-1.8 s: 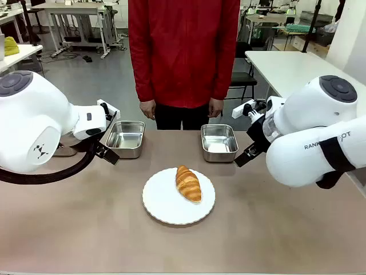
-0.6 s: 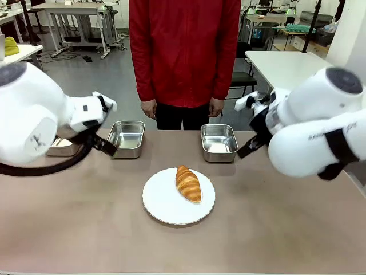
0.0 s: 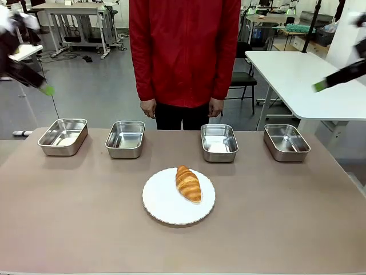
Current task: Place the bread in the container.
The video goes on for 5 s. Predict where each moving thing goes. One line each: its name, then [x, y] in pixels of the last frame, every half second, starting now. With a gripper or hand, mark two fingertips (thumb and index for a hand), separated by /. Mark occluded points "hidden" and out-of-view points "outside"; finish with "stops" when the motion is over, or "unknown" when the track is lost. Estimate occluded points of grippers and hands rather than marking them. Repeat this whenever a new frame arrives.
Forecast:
robot's left gripper: [47, 94]/[28, 84] [1, 92]/outside [3, 90]/outside outside outside outside outside outside stops
robot's right gripper: [336, 85]/[317, 91] outside/[358, 97] outside/[357, 91] outside outside outside outside outside outside stops

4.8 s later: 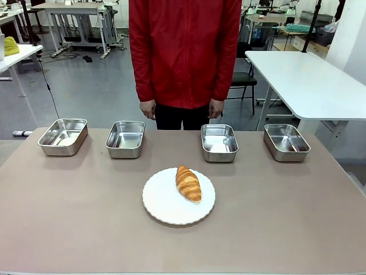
hand on the left: [154, 116]/[154, 120] [153, 116]/[154, 120] [153, 116]/[154, 120] [154, 116]/[154, 120] [154, 116]/[154, 120] [148, 115]/[146, 123] [103, 107]/[88, 105] [95, 106]/[75, 109] stops
hand on the right: [210, 115]/[209, 118] [210, 115]/[209, 118] [209, 114]/[209, 118] [210, 114]/[209, 118] [210, 114]/[210, 117] [211, 115]/[210, 118] [211, 115]/[210, 119] [214, 115]/[213, 118] [226, 113]/[225, 117] [225, 114]/[224, 117] [216, 116]/[215, 119]
robot's left gripper: outside outside outside outside outside outside outside outside outside outside [49, 99]/[24, 93]

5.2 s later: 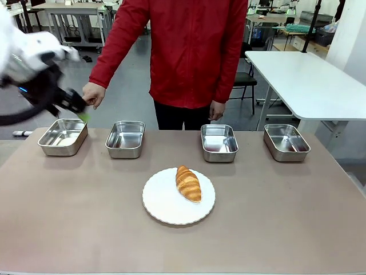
robot's left gripper: [83, 119]/[57, 113] [115, 139]/[88, 136] [116, 139]/[89, 135] [169, 159]/[141, 162] [190, 169]/[162, 175] [194, 172]/[167, 178] [198, 174]/[171, 180] [200, 180]/[174, 186] [199, 185]/[177, 189] [195, 186]/[179, 189] [193, 187]/[181, 189]

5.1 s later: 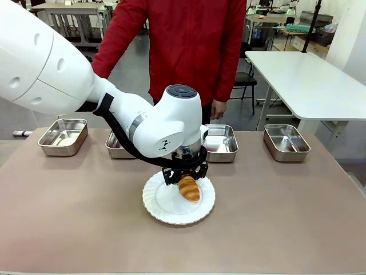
golden croissant: [188, 185] [171, 143] [115, 112] [78, 109] [66, 114] [59, 119] [52, 124] [54, 127] [58, 129] [63, 131] [67, 133]
hand on the left: [93, 108]/[73, 111] [93, 108]/[73, 111] [93, 108]/[73, 111] [93, 109]/[73, 111] [92, 109]/[72, 111] [91, 108]/[71, 111] [90, 108]/[69, 111] [90, 109]/[69, 111] [89, 110]/[69, 111] [94, 111]/[75, 113] [105, 113]/[90, 115]
robot's left gripper: [193, 186]/[181, 188] [181, 145]/[169, 147] [129, 115]/[116, 115] [86, 114]/[74, 114] [84, 113]/[72, 112] [62, 125]/[52, 124] [60, 129]/[51, 128] [66, 134]/[58, 132] [74, 133]/[55, 131] stops

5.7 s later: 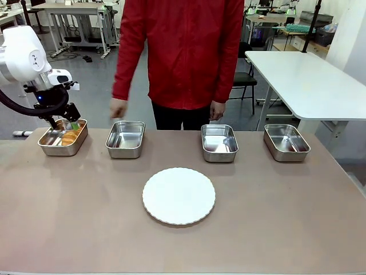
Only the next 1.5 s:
hand on the left: [122, 116]/[112, 119] [138, 115]/[137, 119] [156, 116]/[153, 118] [153, 115]/[150, 119]
robot's left gripper: [75, 130]/[55, 128] [70, 112]/[48, 109] [64, 116]/[40, 111] [56, 128]/[29, 122]

